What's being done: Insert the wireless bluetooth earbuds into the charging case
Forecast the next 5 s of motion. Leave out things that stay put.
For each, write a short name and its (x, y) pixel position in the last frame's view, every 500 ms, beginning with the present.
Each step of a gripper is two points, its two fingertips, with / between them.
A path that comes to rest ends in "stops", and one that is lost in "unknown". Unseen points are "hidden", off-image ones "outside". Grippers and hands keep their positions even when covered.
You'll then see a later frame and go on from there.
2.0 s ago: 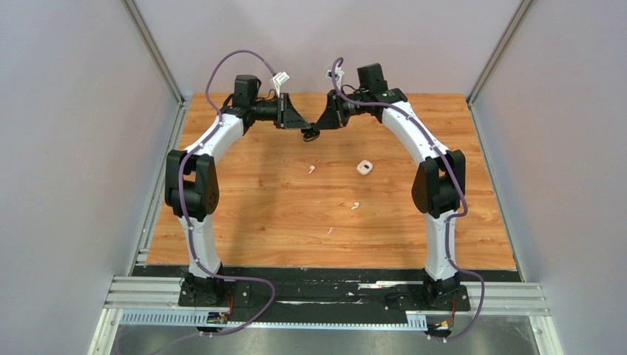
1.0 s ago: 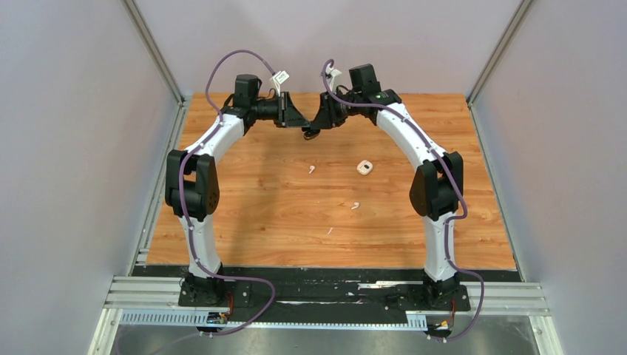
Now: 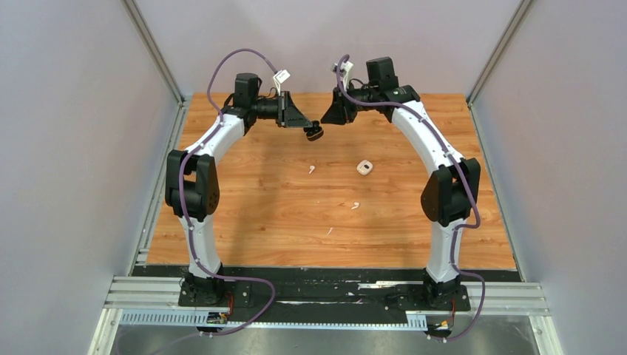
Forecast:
robot's left gripper: (311, 124)/(312, 124) (311, 125)/(312, 125) (311, 125)/(312, 125) (311, 125)/(312, 126) (311, 128)/(312, 128) (311, 126)/(312, 127) (315, 111)/(315, 112) stops
robot's right gripper: (321, 121)/(323, 119) (313, 128)/(315, 122) (311, 129)/(313, 123) (313, 132)/(314, 129) (320, 132)/(322, 122) (334, 123)/(337, 112) (325, 134)/(323, 125) (320, 128)/(320, 125) stops

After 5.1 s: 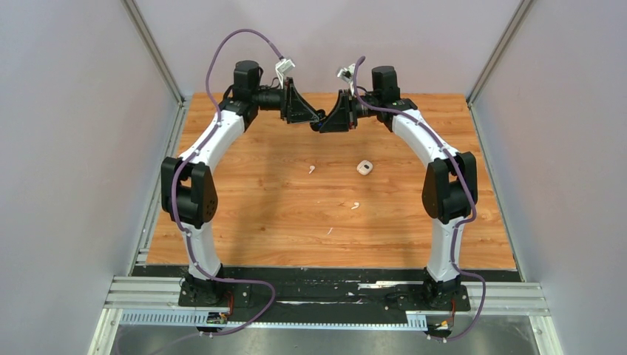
black charging case: (318, 121) (321, 124) (340, 134) (387, 158) (387, 170) stops
white charging case: (364, 168) (364, 168) (364, 168) (364, 168) (364, 168) (364, 168) (364, 168) (364, 168) (363, 169) (351, 146) (338, 120)
robot's left gripper: (317, 113)/(319, 118) (316, 114)/(318, 120) (309, 118)/(316, 123) (298, 130)/(309, 132) (299, 131)/(310, 133) (297, 127)/(308, 132) (293, 120)/(306, 124) (291, 119)/(304, 124) (291, 119)/(304, 124) (294, 111)/(306, 115) (313, 105)/(319, 109)
robot's right gripper: (320, 130)/(319, 128) (321, 130)/(321, 129) (343, 144)/(344, 144) (384, 162)/(386, 164) (382, 169)/(392, 177) (398, 140)/(409, 144) (359, 166)/(355, 147) (371, 174)/(362, 158) (368, 175)/(362, 165) (362, 168)/(361, 158) (336, 122)/(341, 109)

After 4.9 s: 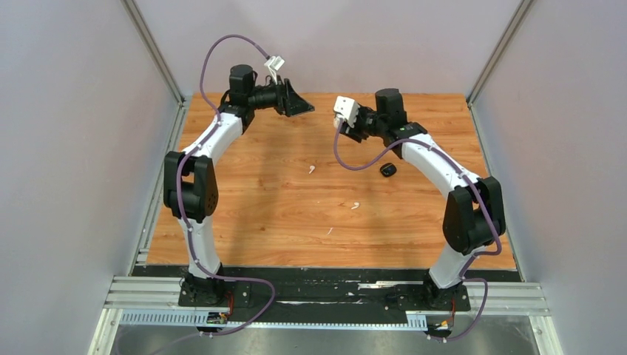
white charging case: (340, 123) (332, 113) (326, 107) (325, 111) (324, 115) (323, 122) (323, 124) (322, 121) (325, 116) (324, 108) (323, 108)
robot's left gripper: (307, 104)/(314, 107) (319, 105)/(322, 108) (321, 105)/(323, 107) (323, 106)/(324, 107) (324, 109)/(324, 111) (321, 122)/(321, 126) (323, 127)/(323, 131) (323, 122)/(323, 127) (325, 120)/(325, 124) (324, 111)/(324, 115) (324, 110)/(324, 114)
robot's right gripper: (343, 130)/(347, 117) (331, 112)/(338, 101) (324, 113)/(330, 100) (321, 113)/(327, 101) (340, 113)/(347, 101) (329, 127)/(330, 119) (326, 127)/(328, 120) (326, 121)/(327, 115) (332, 113)/(334, 106) (333, 112)/(334, 108) (329, 108)/(329, 106)

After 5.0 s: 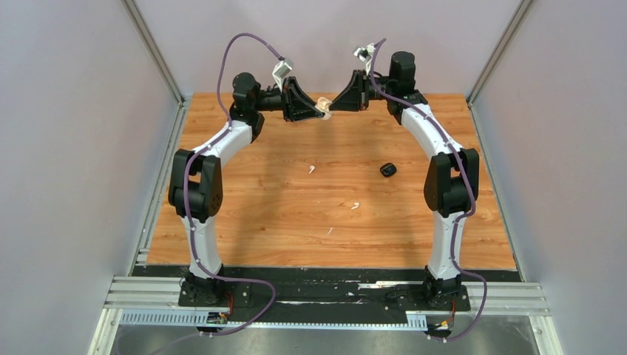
white charging case: (323, 108) (324, 116) (317, 130) (307, 143) (305, 141) (304, 142) (305, 144) (302, 142) (299, 139) stops
robot's left gripper: (323, 110)/(323, 114) (313, 108)/(318, 116) (296, 107)/(301, 113) (301, 131)/(306, 130) (304, 135)/(307, 135) (305, 136)/(307, 136) (304, 138)/(306, 138) (302, 137)/(304, 137) (298, 133)/(300, 133) (297, 133)/(299, 132) (294, 135)/(295, 134)
robot's right gripper: (329, 108)/(329, 107) (330, 112)/(331, 111) (318, 136)/(318, 135) (312, 139)/(312, 137) (309, 137)/(309, 135) (308, 137)/(308, 135) (318, 129)/(319, 118) (345, 174)/(351, 170) (352, 197)/(358, 196) (352, 205)/(361, 203) (353, 205)/(359, 204)

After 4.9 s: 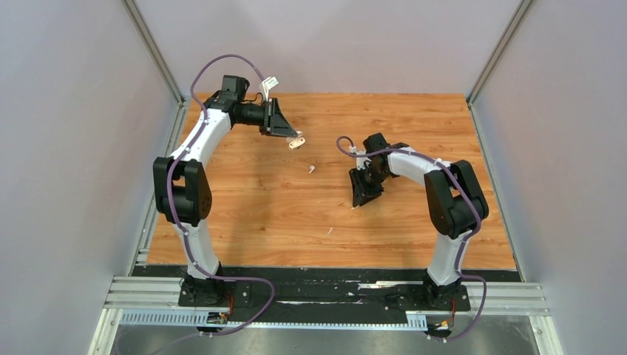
white charging case: (296, 140) (295, 140) (295, 140) (296, 137) (303, 134) (315, 133) (314, 135) (315, 136) (315, 136) (314, 132) (313, 123)
white earbud: (356, 205) (356, 205) (355, 206) (350, 190) (338, 150) (326, 118) (322, 128) (319, 130) (318, 132) (318, 129) (318, 119)
robot's left gripper: (294, 135)/(296, 134) (293, 134)/(295, 134) (293, 134)/(295, 133) (293, 132)/(295, 131) (299, 125)/(301, 125) (313, 127)/(315, 127) (314, 130)/(315, 129) (314, 130)/(315, 129) (314, 130)/(315, 129) (315, 126)/(316, 126) (316, 117)/(316, 116)
robot's right gripper: (353, 206)/(359, 205) (352, 204)/(358, 203) (351, 205)/(357, 203) (352, 204)/(353, 203) (341, 129)/(342, 128) (326, 120)/(326, 118) (323, 129)/(322, 127) (321, 134)/(321, 133) (321, 135)/(321, 134) (321, 132)/(321, 130) (321, 123)/(321, 122)

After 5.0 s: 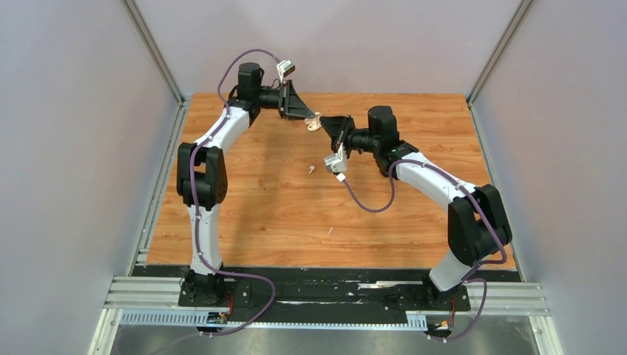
white charging case: (312, 123) (313, 123) (313, 124) (315, 125) (317, 127) (317, 127) (289, 125) (282, 127) stops
white earbud: (318, 119) (317, 120) (316, 122) (315, 127) (315, 129) (315, 130) (287, 128) (280, 132) stops
robot's left gripper: (316, 117)/(316, 115) (316, 117)/(316, 116) (317, 118)/(317, 117) (318, 120)/(318, 118) (318, 121)/(318, 119) (317, 121)/(317, 119) (289, 118)/(290, 116) (279, 122)/(281, 120) stops
robot's right gripper: (321, 123)/(321, 122) (320, 125)/(318, 122) (320, 125)/(318, 120) (321, 128)/(319, 116) (324, 132)/(323, 116) (333, 131)/(336, 115) (332, 145)/(338, 141) (314, 162)/(319, 160) (310, 164)/(318, 162) (310, 167)/(315, 164) (315, 171)/(320, 168)

